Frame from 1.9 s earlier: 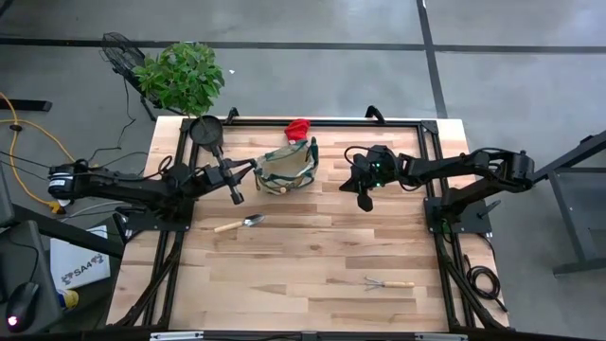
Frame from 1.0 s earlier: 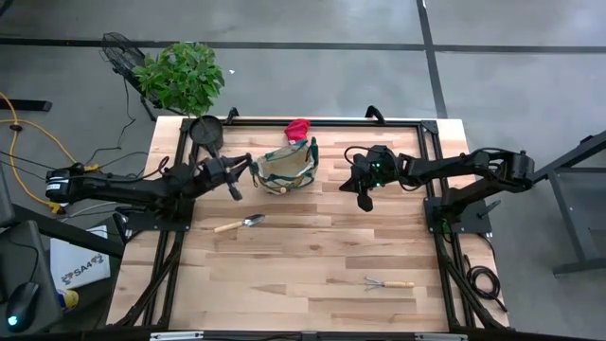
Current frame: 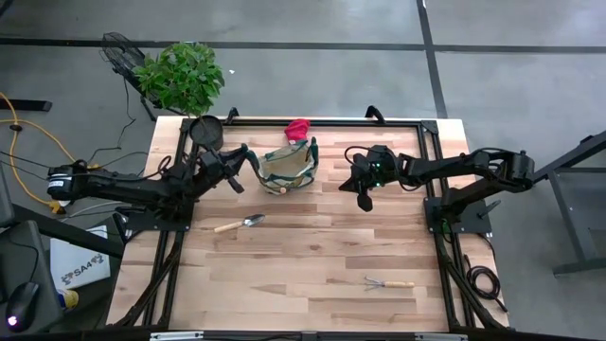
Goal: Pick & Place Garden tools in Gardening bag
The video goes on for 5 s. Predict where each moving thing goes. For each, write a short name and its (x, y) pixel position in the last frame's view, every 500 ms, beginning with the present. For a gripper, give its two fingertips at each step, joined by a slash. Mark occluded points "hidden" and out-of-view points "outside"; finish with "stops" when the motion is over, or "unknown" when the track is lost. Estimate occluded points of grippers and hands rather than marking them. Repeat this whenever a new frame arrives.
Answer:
robot's left gripper: (247, 148)/(248, 150) (250, 149)/(251, 151) (248, 146)/(249, 147) (257, 159)/(258, 161) (261, 171)/(262, 173) (261, 177)/(262, 179) (259, 185)/(259, 187) (258, 185)/(258, 188) (256, 189)/(256, 191) (255, 186)/(255, 189) (260, 177)/(261, 179)

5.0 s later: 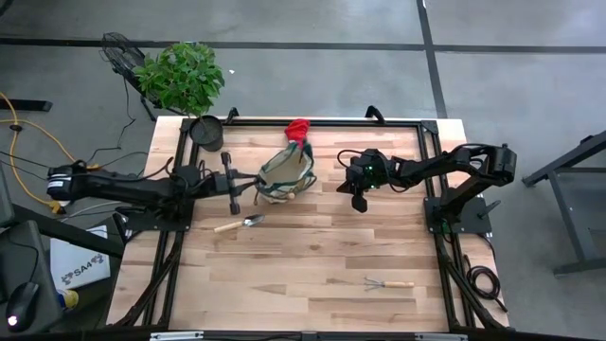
robot's left gripper: (260, 177)/(261, 179) (260, 171)/(261, 173) (259, 167)/(262, 177) (255, 158)/(259, 167) (252, 153)/(257, 161) (256, 161)/(256, 161) (256, 161)/(257, 162) (253, 155)/(256, 161) (247, 147)/(252, 155) (245, 147)/(249, 155) (250, 167)/(250, 167)

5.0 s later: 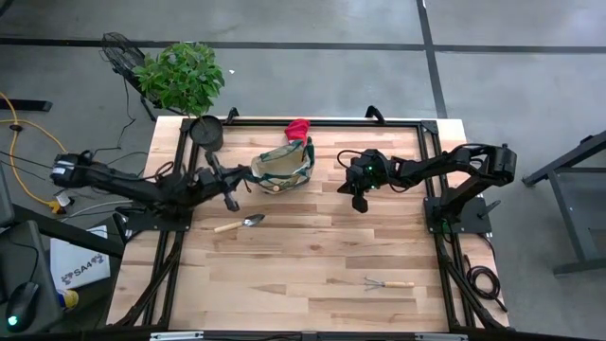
robot's left gripper: (250, 167)/(250, 167) (244, 177)/(244, 177) (246, 174)/(246, 174) (247, 174)/(247, 174) (246, 171)/(246, 171) (241, 188)/(241, 188) (249, 179)/(249, 179) (255, 176)/(255, 176) (260, 176)/(260, 176) (267, 182)/(267, 182) (262, 200)/(262, 200)

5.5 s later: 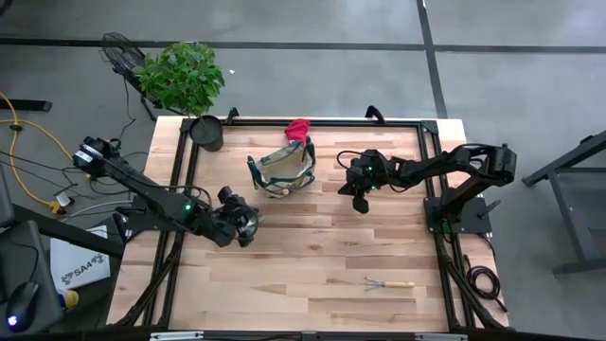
wooden-handled trowel: (240, 224) (240, 224) (240, 224) (240, 224) (240, 224) (240, 224) (240, 224) (240, 224) (240, 224) (247, 222) (259, 219)
robot's left gripper: (259, 210)/(259, 210) (240, 225)/(240, 225) (234, 223)/(238, 230) (221, 227)/(226, 236) (211, 230)/(216, 239) (215, 226)/(221, 235) (217, 223)/(222, 233) (217, 224)/(220, 234) (220, 229)/(221, 232) (232, 232)/(233, 236) (244, 231)/(245, 235)

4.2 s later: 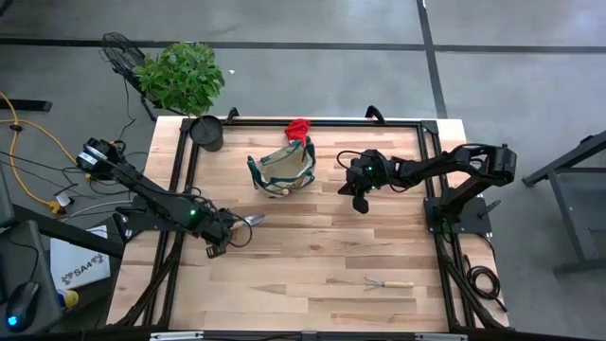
wooden-handled trowel: (241, 224) (252, 221) (263, 218) (282, 214) (311, 206) (340, 199) stops
robot's left gripper: (220, 229)/(221, 233) (239, 234)/(240, 237) (245, 232)/(246, 236) (262, 224)/(264, 228) (303, 214)/(305, 217) (318, 208)/(320, 211) (321, 208)/(323, 212) stops
robot's right gripper: (338, 192)/(338, 192) (337, 195)/(337, 195) (331, 202)/(331, 202) (328, 211)/(327, 205) (326, 223)/(324, 210) (328, 215)/(325, 204) (327, 211)/(323, 203) stops

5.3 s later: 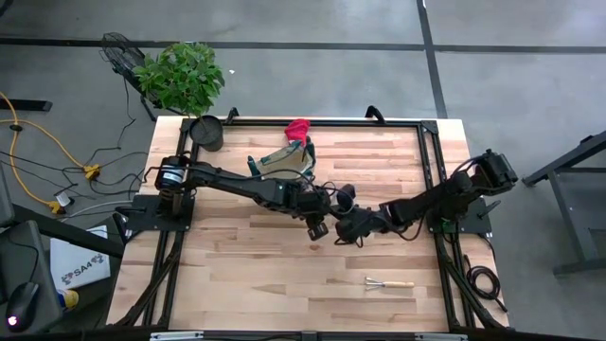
robot's left gripper: (320, 210)/(323, 216) (319, 209)/(322, 215) (323, 212)/(323, 213) (322, 213)/(323, 213) (314, 211)/(314, 211) (293, 197)/(293, 197) (274, 203)/(274, 203) (251, 194)/(251, 194) (244, 195)/(244, 195) (244, 201)/(244, 201) (242, 196)/(242, 196)
robot's right gripper: (326, 208)/(326, 208) (326, 207)/(326, 207) (326, 216)/(326, 216) (326, 215)/(326, 214) (332, 218)/(327, 212) (328, 217)/(320, 210) (336, 212)/(325, 208) (328, 211)/(317, 210) (326, 215)/(315, 214) (327, 217)/(322, 216) (326, 221)/(324, 219)

